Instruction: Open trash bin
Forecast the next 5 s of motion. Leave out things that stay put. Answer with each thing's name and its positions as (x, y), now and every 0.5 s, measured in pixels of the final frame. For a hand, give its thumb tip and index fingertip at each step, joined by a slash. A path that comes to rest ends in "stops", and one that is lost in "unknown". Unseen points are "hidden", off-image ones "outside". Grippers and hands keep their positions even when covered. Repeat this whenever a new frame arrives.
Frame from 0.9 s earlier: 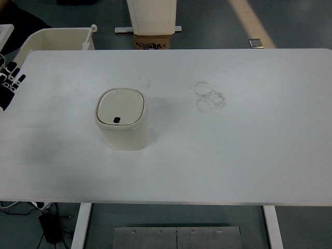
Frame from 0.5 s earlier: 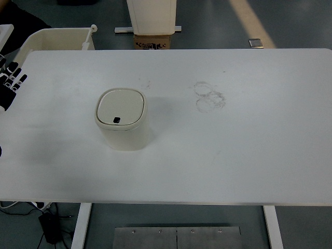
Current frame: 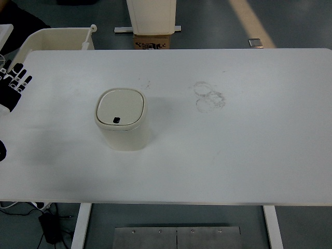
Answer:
black and white robot hand: (21, 64)/(10, 61) (22, 67)/(11, 64) (22, 67)/(11, 64) (16, 58)/(7, 56) (18, 25)/(13, 29) (59, 7)/(47, 0) (116, 52)/(115, 36) (114, 108)/(117, 80) (108, 130)/(119, 99) (103, 137)/(114, 108) (104, 143)/(114, 113)

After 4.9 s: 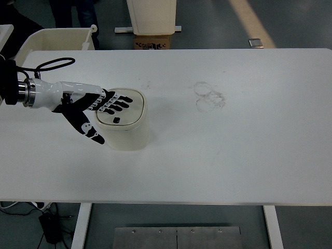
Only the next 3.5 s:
cream trash bin lid: (120, 107) (121, 107) (119, 94) (119, 81) (119, 77) stops
black and white robot hand: (104, 143)/(114, 113) (105, 143)/(115, 114) (107, 124)/(116, 94) (103, 70)/(108, 42) outside outside outside outside

